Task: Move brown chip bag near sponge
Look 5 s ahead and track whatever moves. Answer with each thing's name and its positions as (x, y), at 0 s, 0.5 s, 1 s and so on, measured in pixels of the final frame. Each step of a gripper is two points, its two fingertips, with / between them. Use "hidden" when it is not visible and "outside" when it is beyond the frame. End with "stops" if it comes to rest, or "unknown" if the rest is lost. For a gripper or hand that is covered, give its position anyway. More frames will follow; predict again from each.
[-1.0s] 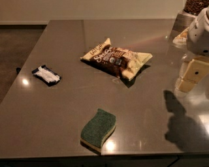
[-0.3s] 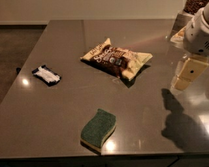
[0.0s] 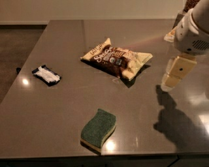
brown chip bag: (116, 60) (116, 60) (116, 60) (116, 60) (116, 60) (116, 60) (114, 61) (119, 69) (124, 77) (127, 84) (130, 91)
robot gripper: (165, 89)/(165, 39) (149, 85)/(154, 40) (133, 80)/(142, 42) (129, 80)/(139, 45) (125, 79)/(136, 47) (123, 77)/(133, 52) (125, 72)/(130, 60) (136, 72)/(140, 63) (145, 78)/(149, 68) (150, 85)/(154, 73) (155, 91)/(159, 78)

